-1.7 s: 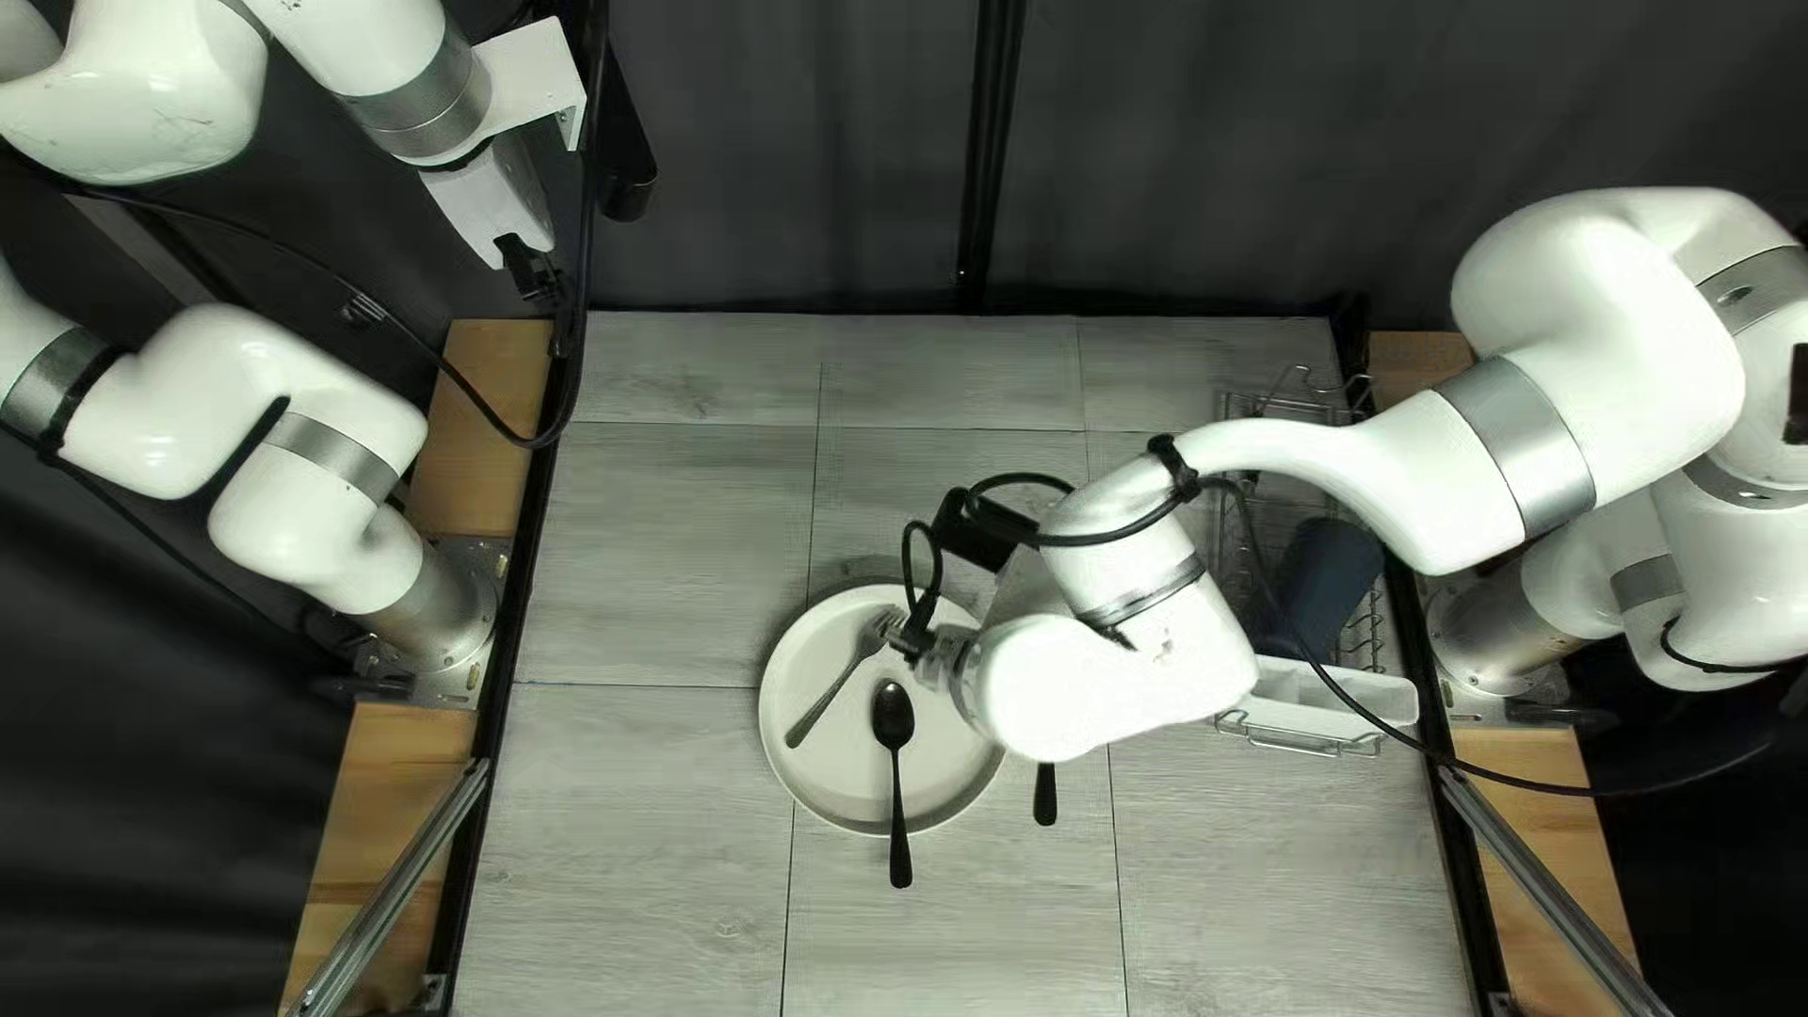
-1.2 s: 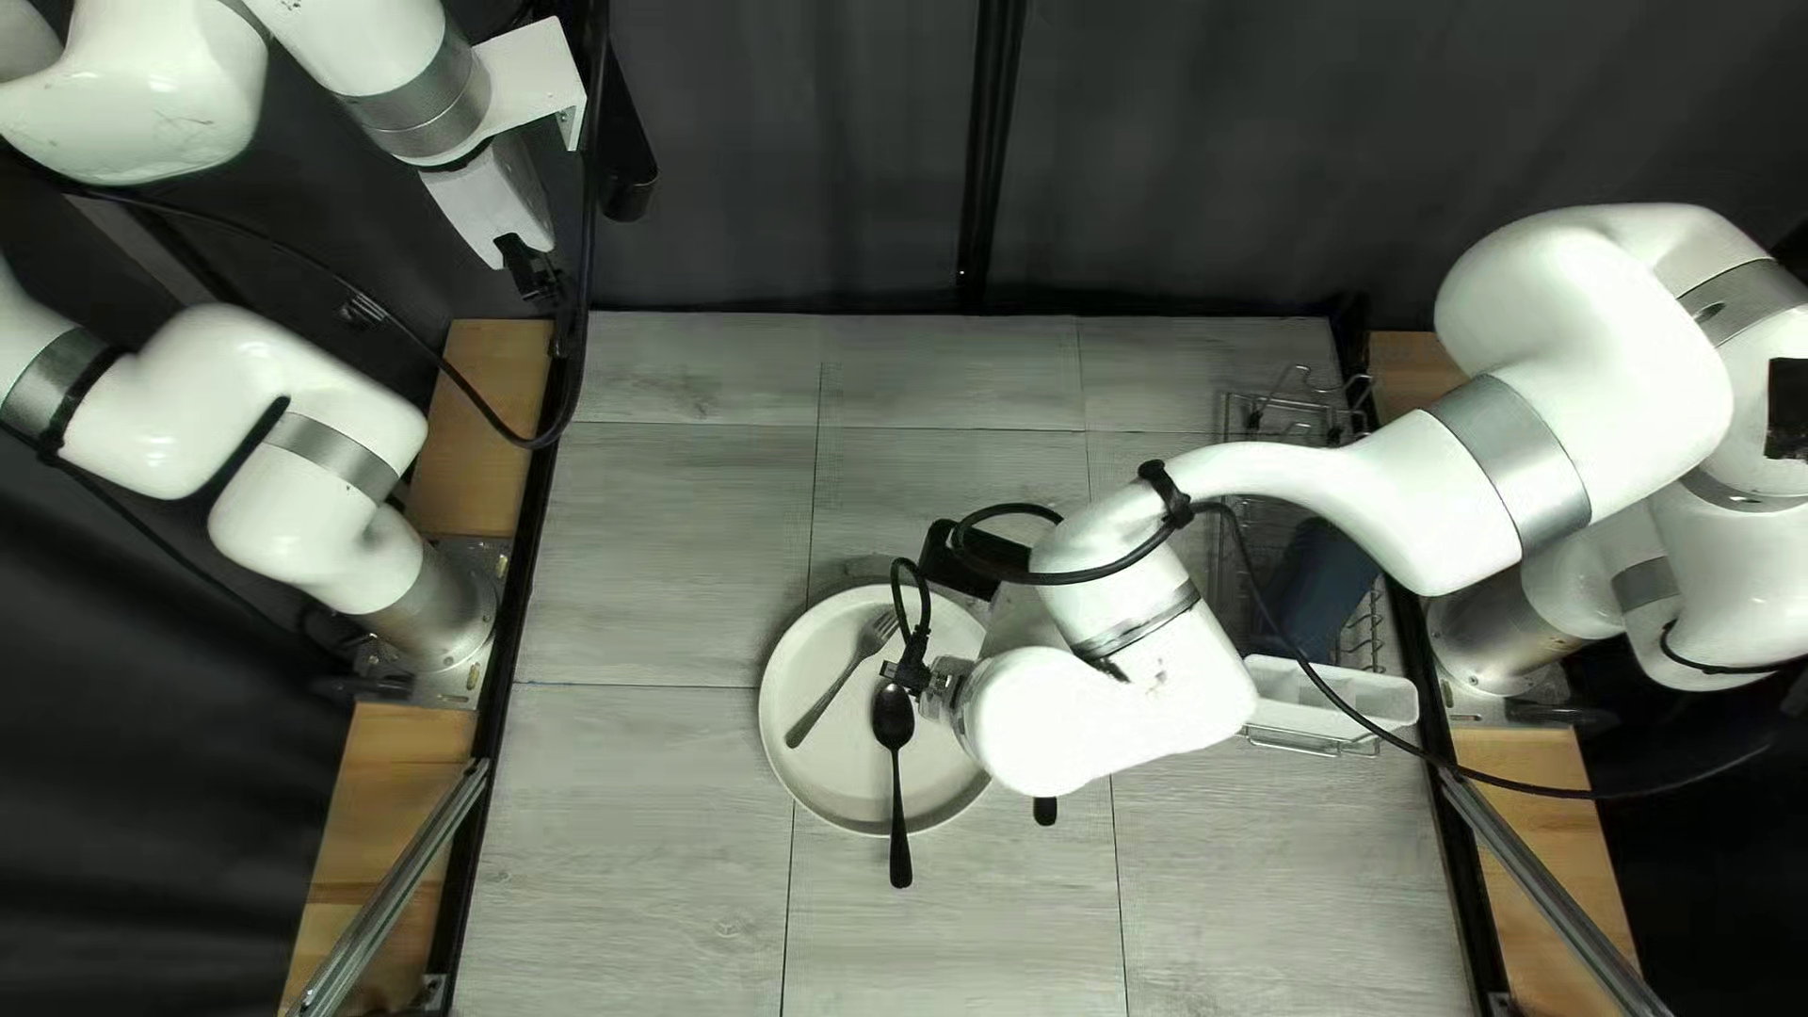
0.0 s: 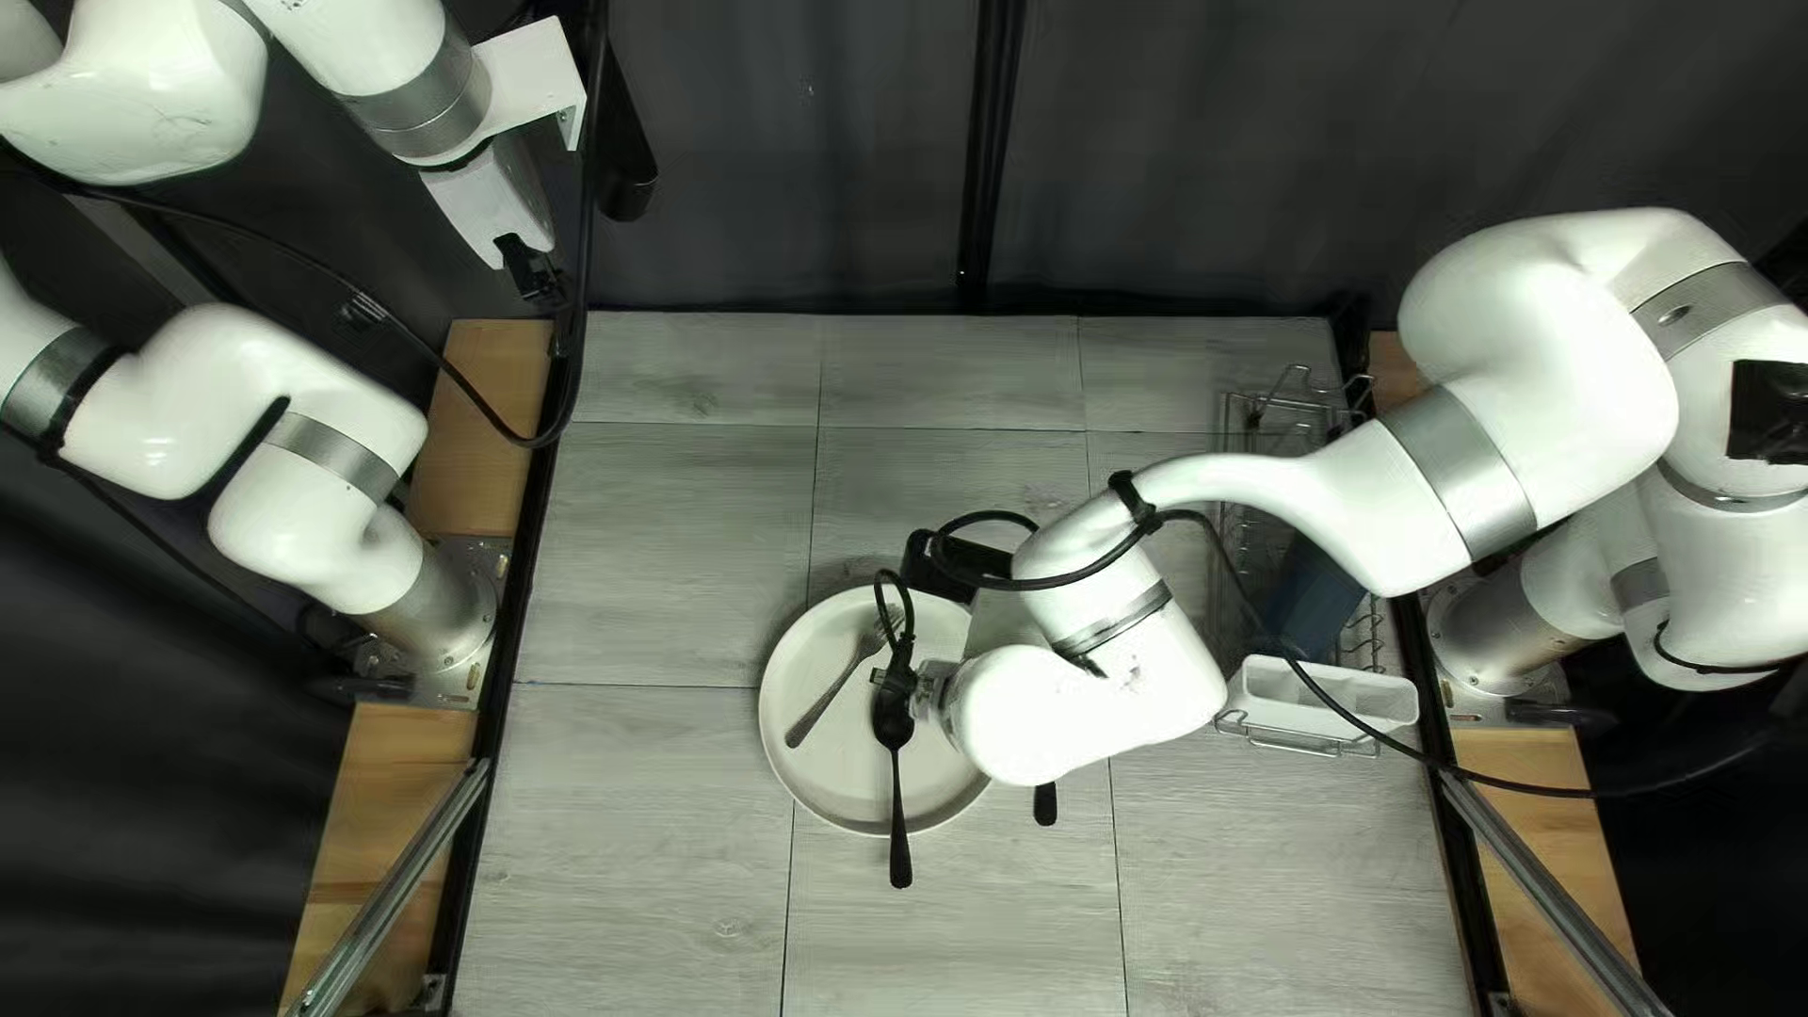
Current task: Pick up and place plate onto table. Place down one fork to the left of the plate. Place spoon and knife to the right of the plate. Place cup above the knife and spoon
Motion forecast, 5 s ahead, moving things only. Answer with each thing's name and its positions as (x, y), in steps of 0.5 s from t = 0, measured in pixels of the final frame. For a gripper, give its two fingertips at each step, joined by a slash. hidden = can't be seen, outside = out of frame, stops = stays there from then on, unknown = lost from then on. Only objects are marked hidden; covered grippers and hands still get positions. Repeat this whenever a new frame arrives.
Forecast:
black spoon: (896, 771) (896, 771) (896, 771) (898, 771) (947, 747) (1019, 719) (1096, 692) stops
right gripper: (929, 684)/(1009, 703) (910, 707)/(980, 719) (891, 730)/(952, 734) (883, 747)/(921, 744) (936, 722)/(958, 719) (1008, 696)/(1030, 695) (1085, 672)/(1107, 672) (1085, 683)/(1107, 683) (1085, 681)/(1107, 681) (1074, 683)/(1122, 683) (1074, 667)/(1139, 670)

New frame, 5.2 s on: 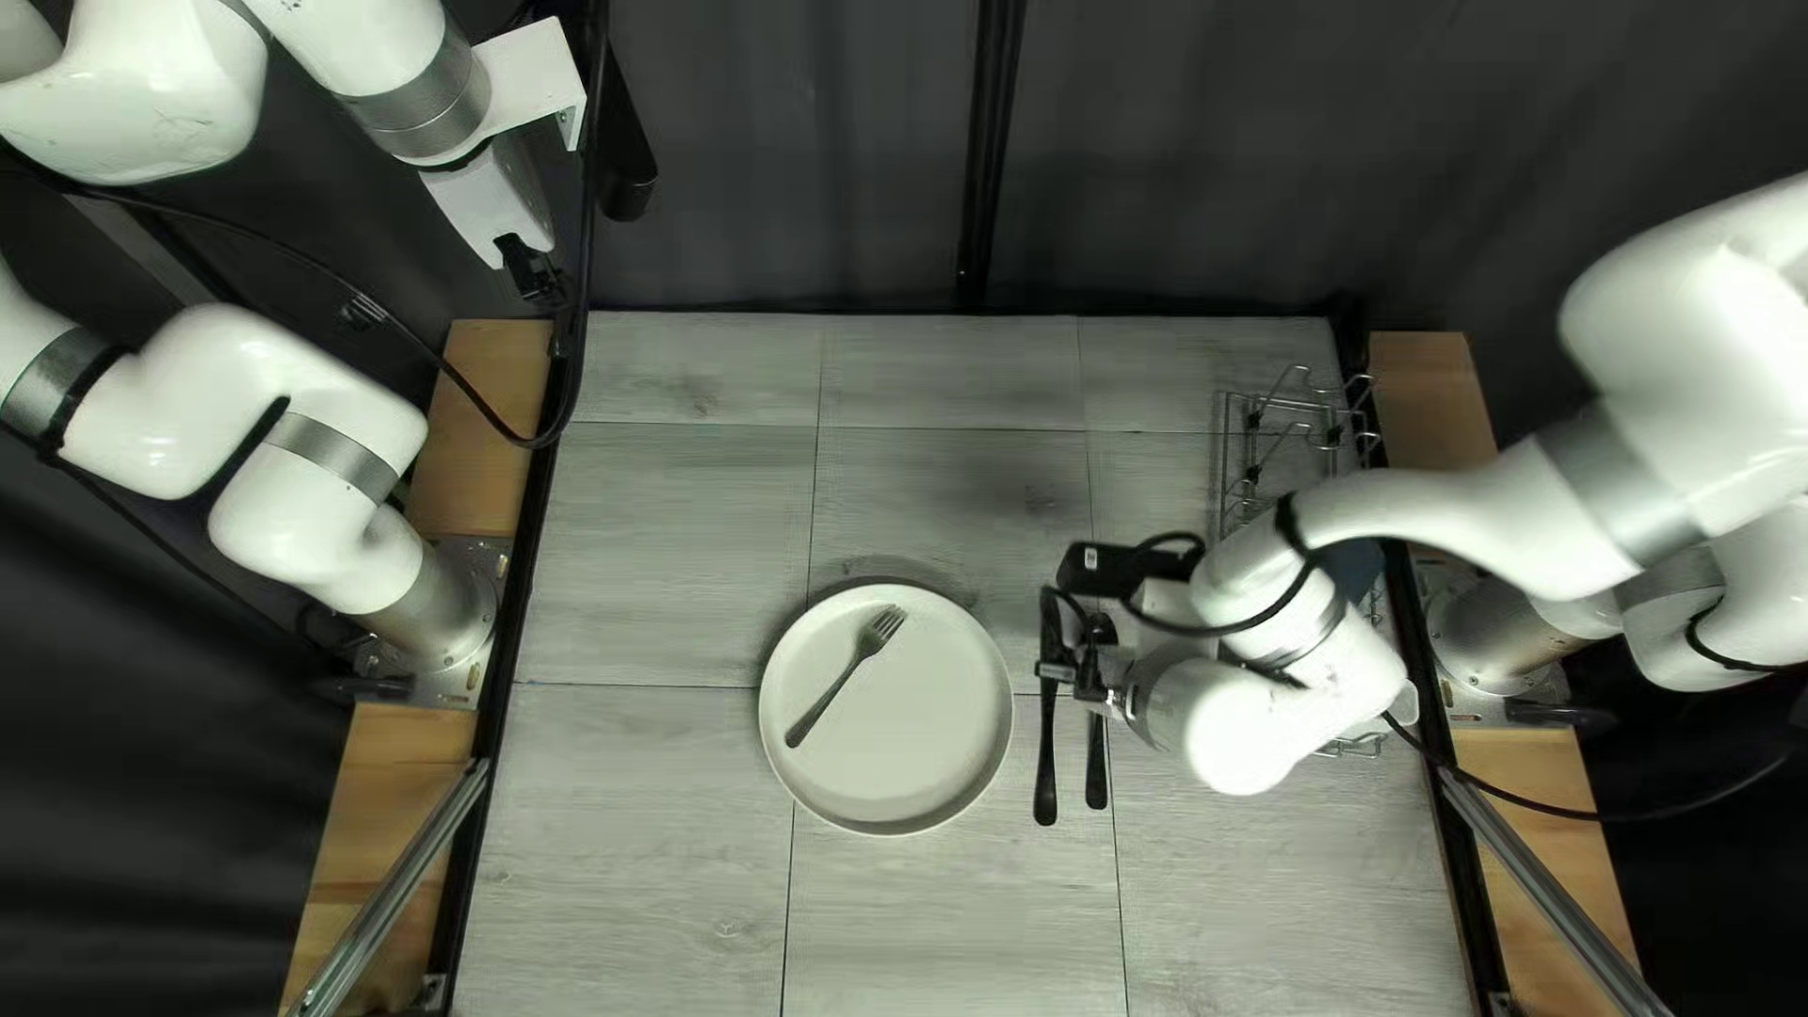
silver fork: (848, 672) (848, 672) (848, 672) (848, 672) (848, 672) (847, 681) (846, 724) (845, 767) (824, 773) stops
right gripper: (1076, 655)/(1147, 661) (1055, 620)/(1125, 639) (955, 636)/(1020, 664) (887, 637)/(951, 670) (839, 632)/(900, 672) (837, 636)/(893, 676) (842, 683)/(882, 709) (846, 729)/(871, 742) (838, 741)/(856, 754) (850, 738)/(871, 754) (846, 719)/(895, 757)

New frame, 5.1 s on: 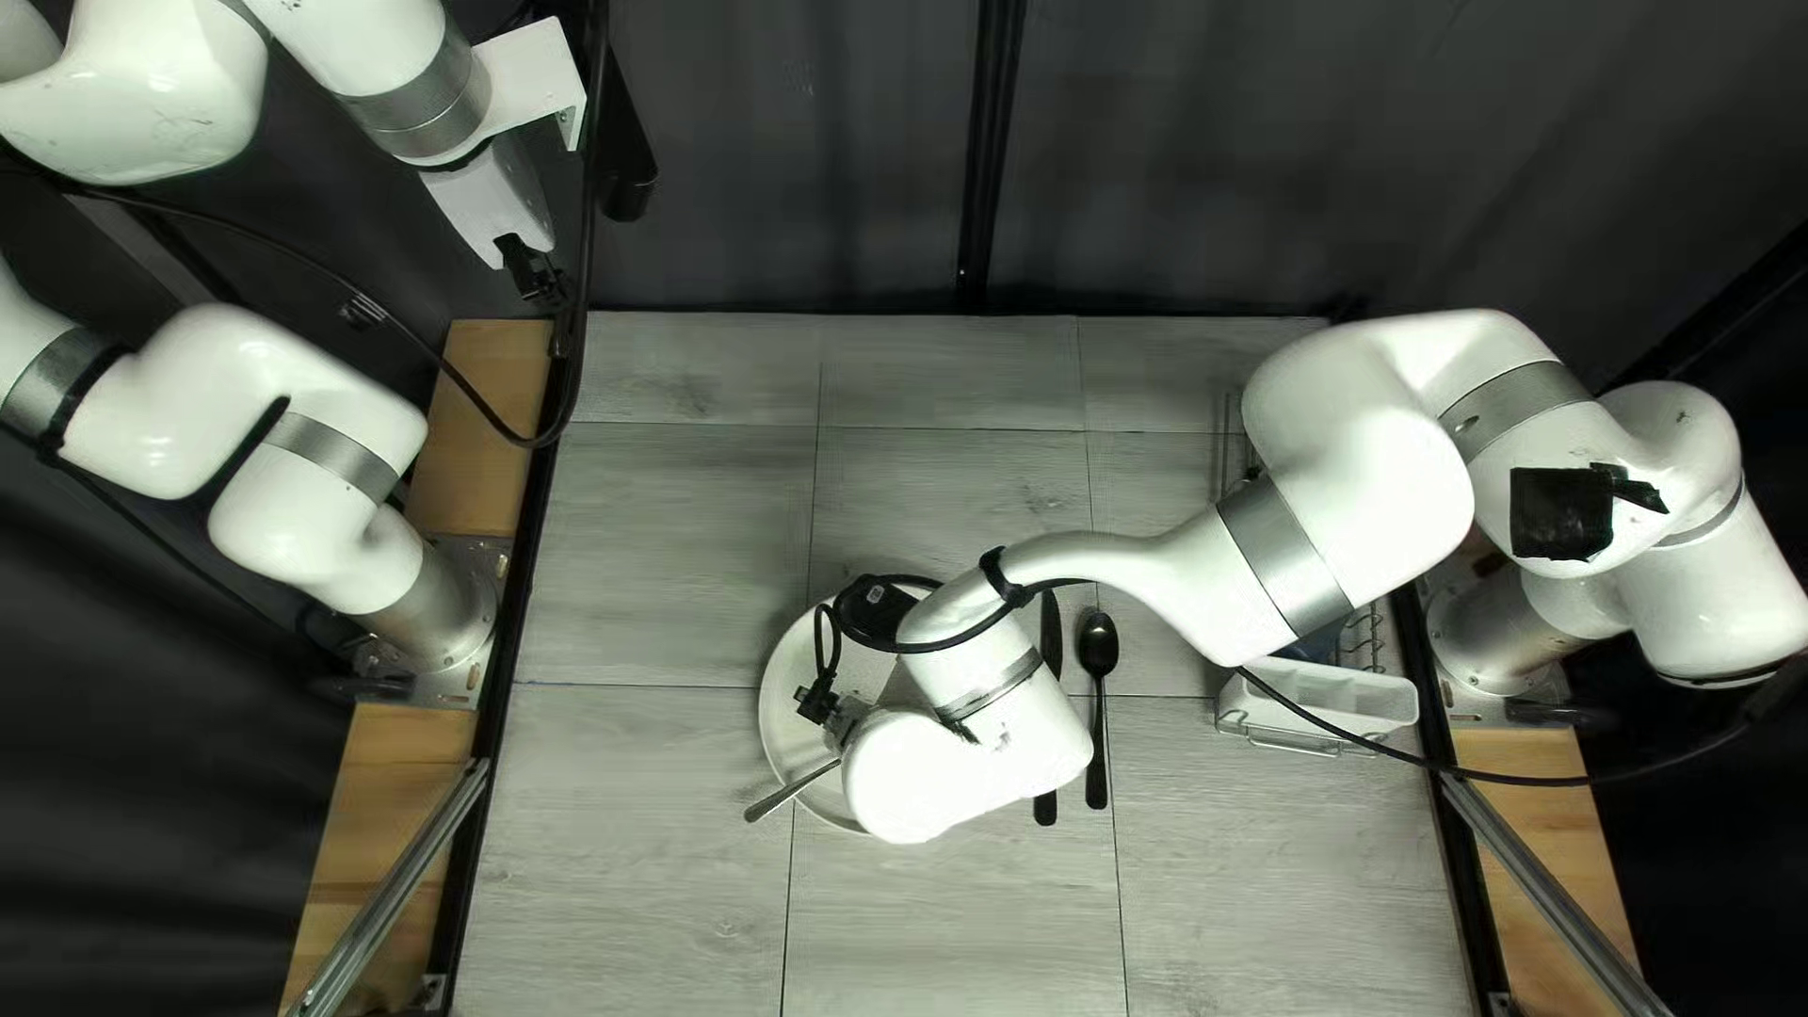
right gripper: (845, 715)/(898, 757) (944, 669)/(1004, 699) (1042, 623)/(1110, 642) (1107, 610)/(1183, 603) (1164, 602)/(1230, 566) (1232, 560)/(1291, 509) (1288, 544)/(1321, 486) (1324, 558)/(1322, 493) (1334, 583)/(1291, 516) (1339, 618)/(1271, 557) (1333, 613)/(1260, 557)

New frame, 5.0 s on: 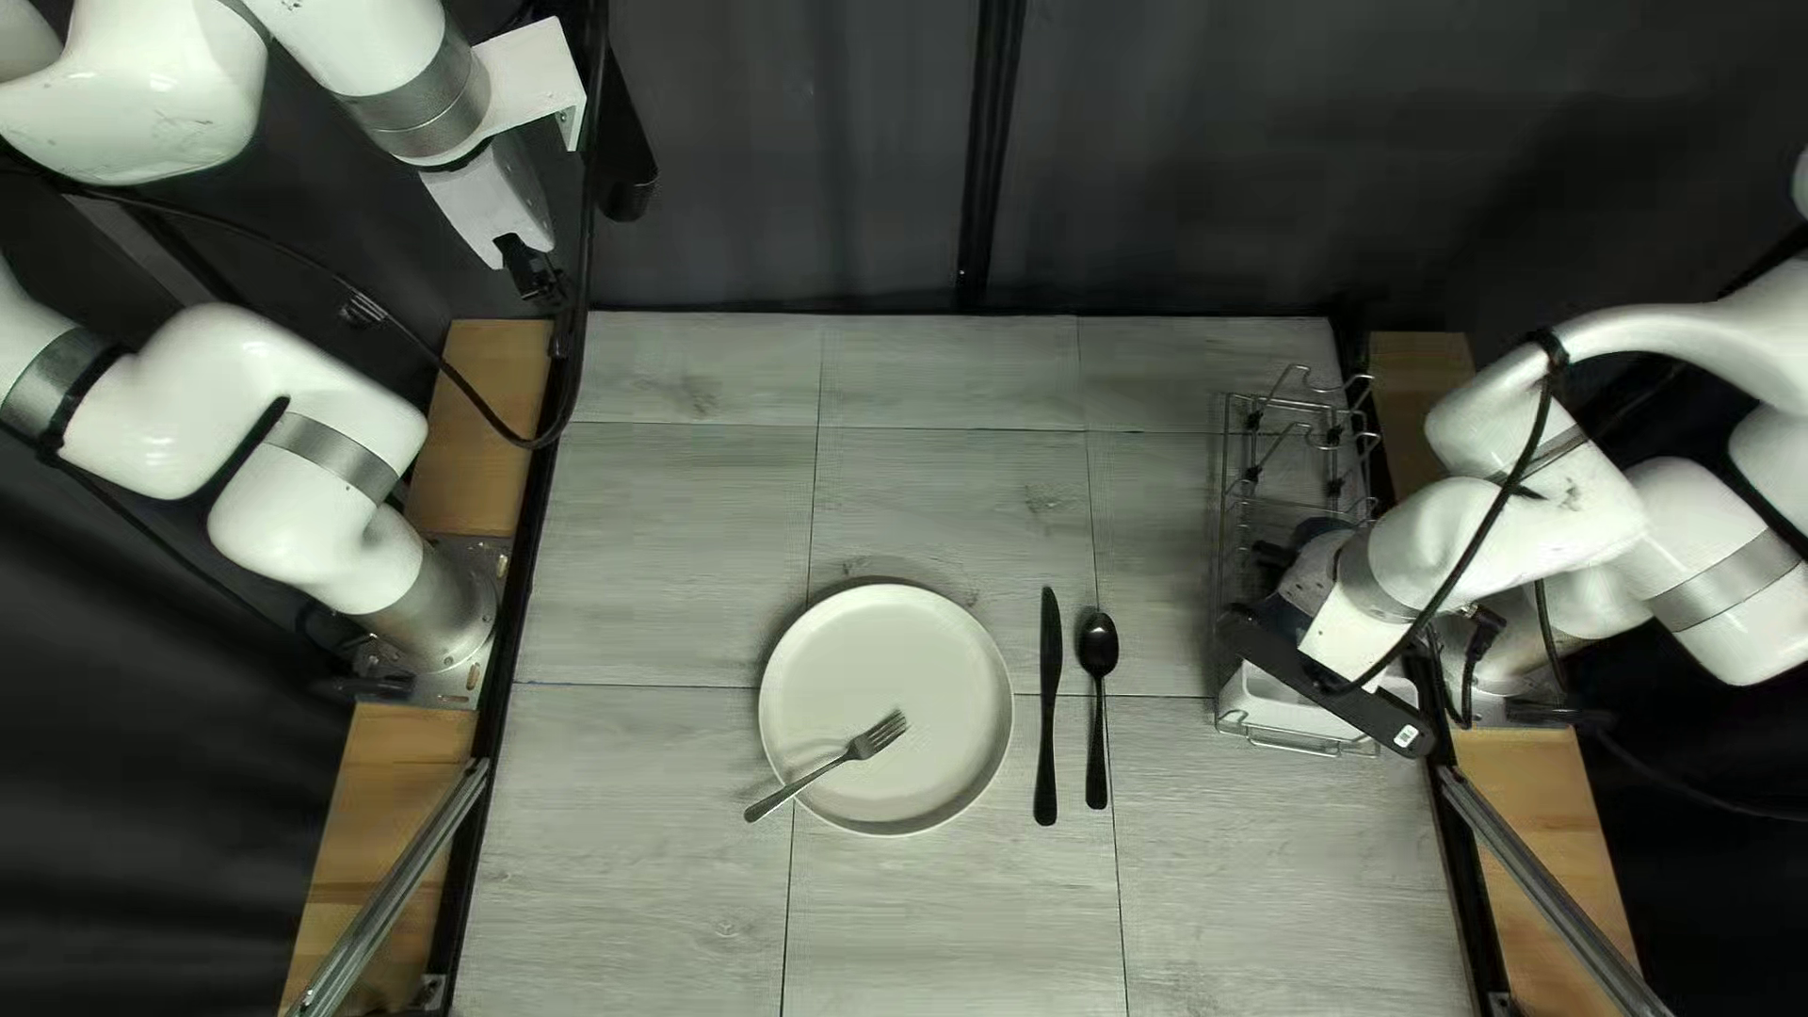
dark blue cup: (1311, 590) (1308, 589) (1310, 559) (1202, 566) (1073, 580) (971, 598) (936, 625) (902, 652) (877, 672) (887, 672) (907, 681)
right gripper: (1333, 613)/(1260, 557) (1328, 603)/(1263, 544) (1335, 565)/(1268, 506) (1231, 577)/(1157, 520) (1105, 598)/(1025, 545) (1007, 617)/(924, 563) (983, 630)/(903, 568) (959, 643)/(883, 573) (960, 637)/(887, 563) (1024, 582)/(965, 512) (1012, 580)/(1000, 490)

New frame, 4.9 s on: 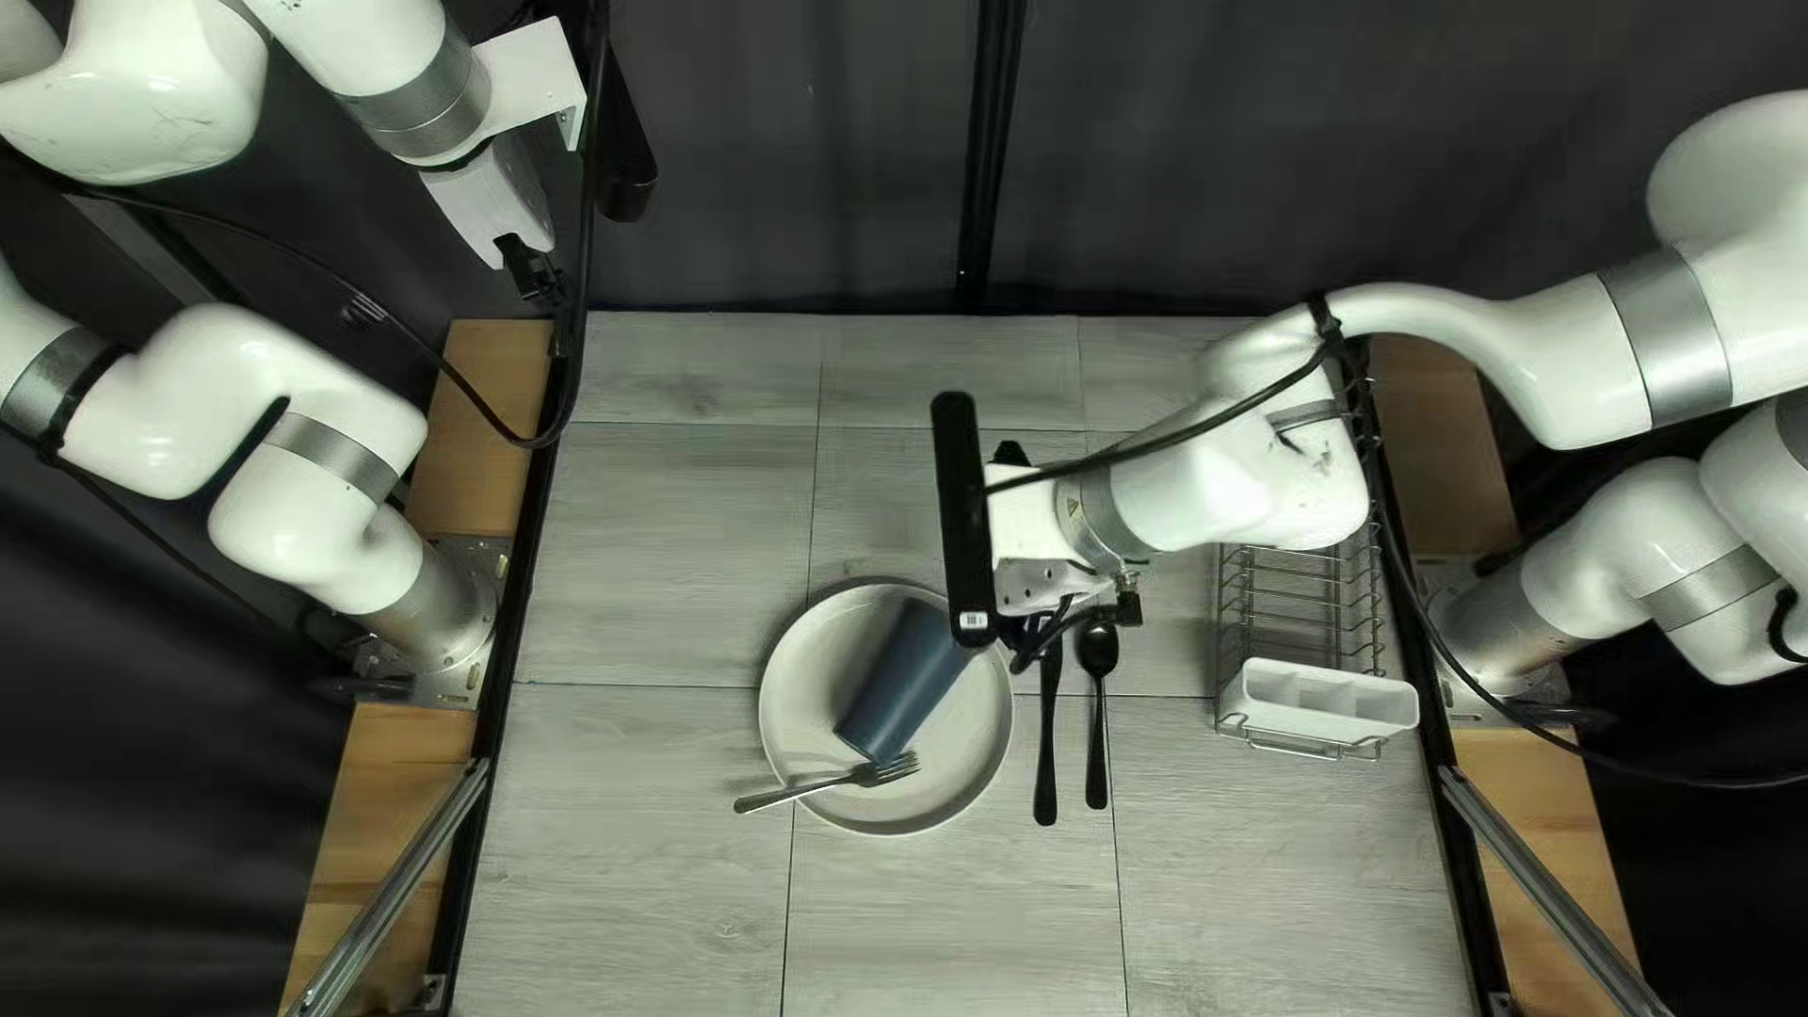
dark blue cup: (907, 681) (907, 682) (907, 683) (907, 684) (910, 689) (908, 692) (906, 683) (917, 660) (924, 647) (997, 570) (1064, 508)
right gripper: (1017, 573)/(1006, 480) (996, 600)/(981, 520) (974, 626)/(956, 560) (953, 652)/(931, 600) (950, 678)/(929, 634) (947, 695)/(929, 660) (948, 689)/(934, 661) (957, 673)/(945, 647) (963, 664)/(952, 638) (1027, 602)/(1015, 579) (1068, 545)/(1064, 523)

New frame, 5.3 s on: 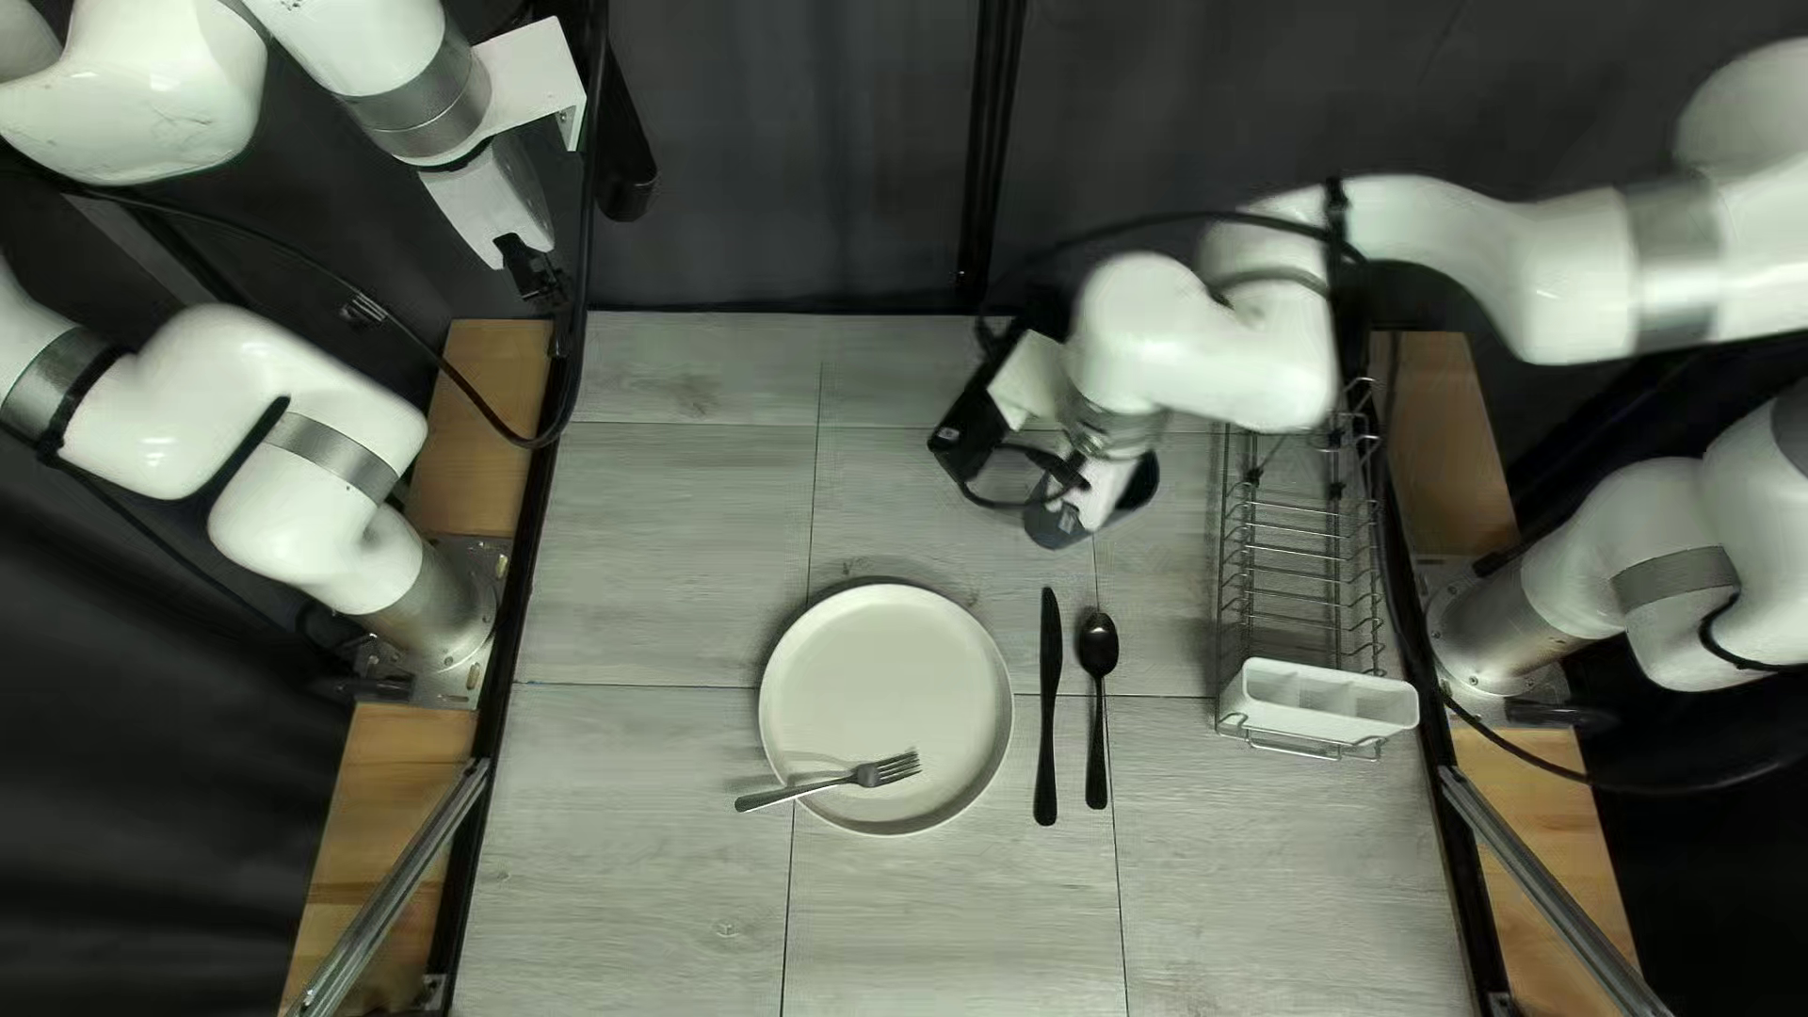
left gripper: (537, 299)/(554, 285) (537, 299)/(554, 285) (537, 299)/(554, 285) (537, 299)/(554, 285) (537, 299)/(554, 285) (537, 299)/(554, 285) (589, 430)/(611, 413) (696, 617)/(708, 575) (746, 698)/(740, 647) (810, 804)/(800, 742) (848, 839)/(831, 763)
right gripper: (1068, 520)/(1074, 500) (1055, 480)/(1072, 466) (1090, 481)/(1106, 464) (1126, 482)/(1141, 462) (1161, 483)/(1175, 460) stops

